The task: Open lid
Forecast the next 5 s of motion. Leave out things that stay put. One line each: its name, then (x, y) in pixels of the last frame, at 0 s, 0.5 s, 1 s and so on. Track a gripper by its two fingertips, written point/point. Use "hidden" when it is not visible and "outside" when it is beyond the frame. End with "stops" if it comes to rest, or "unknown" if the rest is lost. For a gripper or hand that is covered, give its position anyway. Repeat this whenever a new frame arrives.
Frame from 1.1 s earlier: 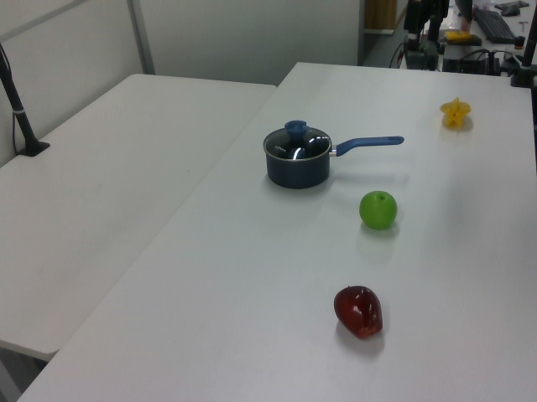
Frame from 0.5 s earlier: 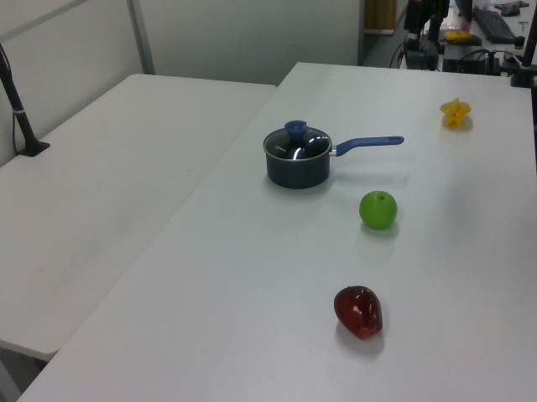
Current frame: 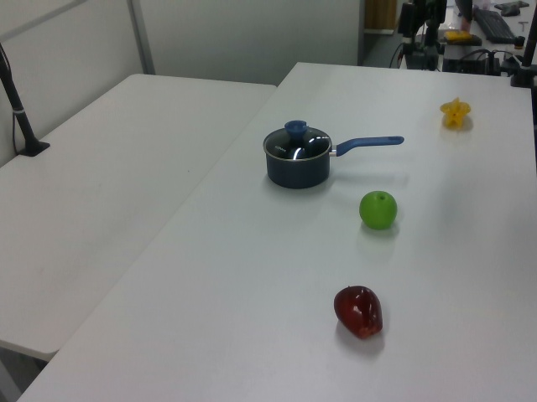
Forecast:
glass lid with blue knob: (297, 142) (297, 142) (297, 142) (297, 142) (297, 142) (297, 142) (295, 142) (295, 141) (297, 116) (324, 87) (346, 80)
gripper: (428, 47)/(407, 55) (372, 76)/(341, 77) (340, 103)/(306, 105) (324, 118)/(290, 119) (315, 127)/(282, 129) (312, 125)/(279, 126) (305, 129)/(283, 130) (304, 128)/(284, 129) (308, 100)/(287, 100) (334, 71)/(314, 72) (358, 65)/(339, 66)

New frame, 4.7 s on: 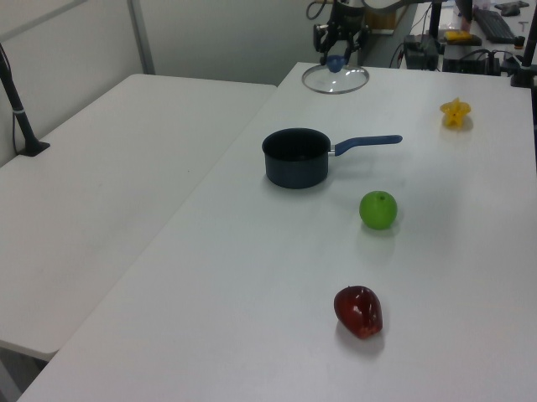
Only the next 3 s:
glass lid with blue knob: (336, 77) (355, 83) (362, 103) (361, 110) (360, 117) stops
gripper: (347, 63)/(327, 64) (365, 72)/(346, 73) (372, 93)/(354, 93) (369, 103)/(351, 103) (370, 107)/(352, 106) (375, 97)/(348, 96) (384, 63)/(354, 65)

